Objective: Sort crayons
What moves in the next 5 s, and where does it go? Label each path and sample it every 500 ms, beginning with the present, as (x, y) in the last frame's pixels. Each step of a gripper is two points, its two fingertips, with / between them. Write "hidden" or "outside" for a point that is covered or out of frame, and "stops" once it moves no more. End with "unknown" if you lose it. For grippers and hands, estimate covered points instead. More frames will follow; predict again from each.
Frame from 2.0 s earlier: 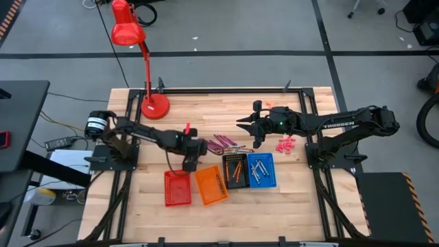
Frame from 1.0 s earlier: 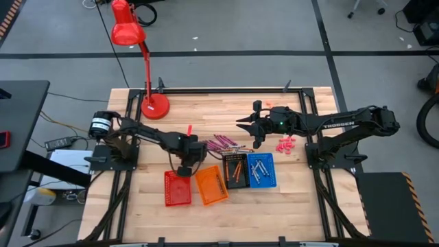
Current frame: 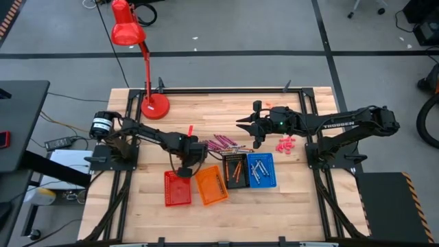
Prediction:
brown crayon: hidden hidden (214, 154) hidden hidden hidden hidden (211, 182) stops
robot's left gripper: (193, 160)/(193, 161) (191, 151)/(191, 152) (205, 153)/(204, 154) (215, 173)/(214, 174) (211, 177)/(210, 178) (211, 177)/(209, 180) (214, 158)/(212, 163) (207, 142)/(206, 146) stops
robot's right gripper: (237, 125)/(237, 121) (237, 125)/(237, 121) (238, 121)/(238, 117) (240, 116)/(241, 113) (240, 118)/(241, 114) stops

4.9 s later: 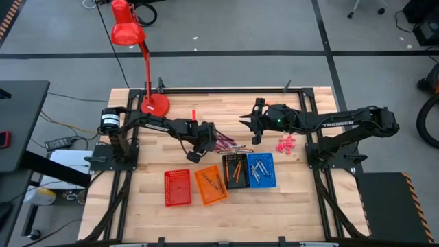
robot's left gripper: (209, 145)/(207, 149) (208, 146)/(206, 150) (206, 148)/(206, 149) (202, 149)/(202, 150) (193, 146)/(193, 147) (182, 170)/(183, 171) (178, 181)/(180, 182) (183, 172)/(187, 175) (195, 150)/(198, 154) (203, 144)/(205, 148) (212, 141)/(212, 146)
robot's right gripper: (239, 121)/(239, 117) (239, 122)/(239, 118) (239, 122)/(239, 118) (238, 123)/(238, 120) (239, 120)/(240, 117) (243, 97)/(244, 94) (244, 86)/(246, 83) (243, 88)/(245, 85) (242, 93)/(244, 90) (242, 97)/(243, 94) (243, 99)/(244, 96)

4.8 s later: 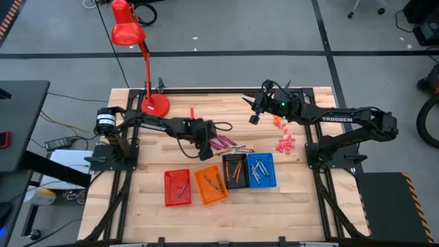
robot's left gripper: (209, 140)/(211, 145) (213, 142)/(213, 147) (211, 143)/(211, 148) (210, 145)/(210, 149) (212, 150)/(211, 155) (212, 151)/(211, 155) (211, 152)/(210, 156) (209, 153)/(209, 154) (204, 148)/(204, 149) (191, 151)/(192, 152) (187, 169)/(188, 170)

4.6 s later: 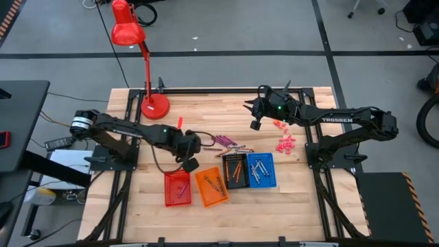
robot's left gripper: (191, 154)/(191, 155) (186, 173)/(186, 174) (182, 179)/(183, 180) (180, 179)/(184, 182) (191, 159)/(194, 162) (210, 140)/(211, 145) (214, 143)/(214, 148) (217, 148)/(217, 153) (214, 149)/(214, 152) (210, 149)/(210, 149) (205, 149)/(205, 150)
robot's right gripper: (243, 105)/(245, 102) (241, 96)/(242, 93) (241, 91)/(242, 88) (241, 90)/(242, 87) (240, 96)/(241, 93) (238, 106)/(239, 102) (241, 111)/(242, 108) (241, 115)/(242, 112) (241, 115)/(242, 112) (241, 115)/(242, 111) (243, 103)/(245, 99)

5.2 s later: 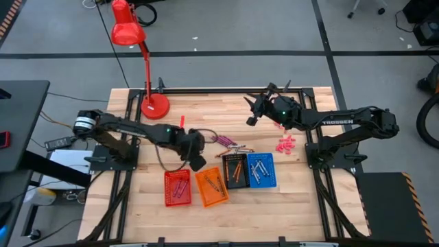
purple crayon: (226, 140) (226, 140) (226, 140) (226, 140) (226, 140) (226, 140) (226, 140) (226, 140) (227, 139) (230, 137) (233, 134)
purple crayon: (229, 140) (229, 140) (229, 140) (229, 140) (229, 140) (229, 140) (229, 140) (229, 140) (230, 139) (234, 136) (239, 132)
robot's left gripper: (198, 155)/(198, 155) (186, 178)/(187, 179) (178, 179)/(179, 180) (181, 175)/(185, 178) (195, 150)/(198, 154) (211, 137)/(212, 142) (219, 135)/(218, 140) (220, 139)/(219, 144) (221, 142)/(220, 146) (219, 144)/(218, 147) (216, 145)/(216, 146)
robot's right gripper: (244, 97)/(246, 93) (244, 86)/(246, 83) (243, 84)/(245, 81) (241, 87)/(243, 84) (240, 96)/(241, 93) (244, 105)/(245, 102) (245, 114)/(246, 110) stops

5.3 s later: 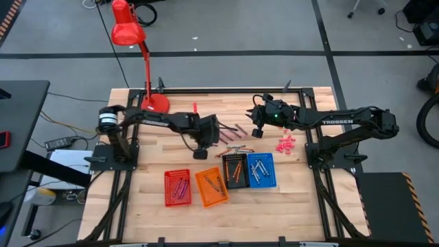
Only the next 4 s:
purple crayon: (211, 141) hidden hidden hidden hidden hidden (182, 183) stops
purple crayon: (234, 132) (236, 129) (238, 127) (240, 125) stops
purple crayon: (241, 130) (245, 126) (248, 124) (250, 121) (252, 119) hidden hidden hidden hidden
robot's left gripper: (212, 144)/(212, 145) (200, 168)/(200, 169) (183, 189)/(182, 191) (179, 185)/(176, 188) (196, 173)/(193, 178) (208, 147)/(206, 152) (221, 135)/(220, 141) stops
robot's right gripper: (246, 114)/(247, 111) (244, 108)/(245, 105) (239, 101)/(240, 98) (237, 100)/(239, 97) (240, 103)/(241, 100) (245, 107)/(246, 104) (245, 115)/(246, 112) (245, 120)/(245, 117) (244, 120)/(245, 117)

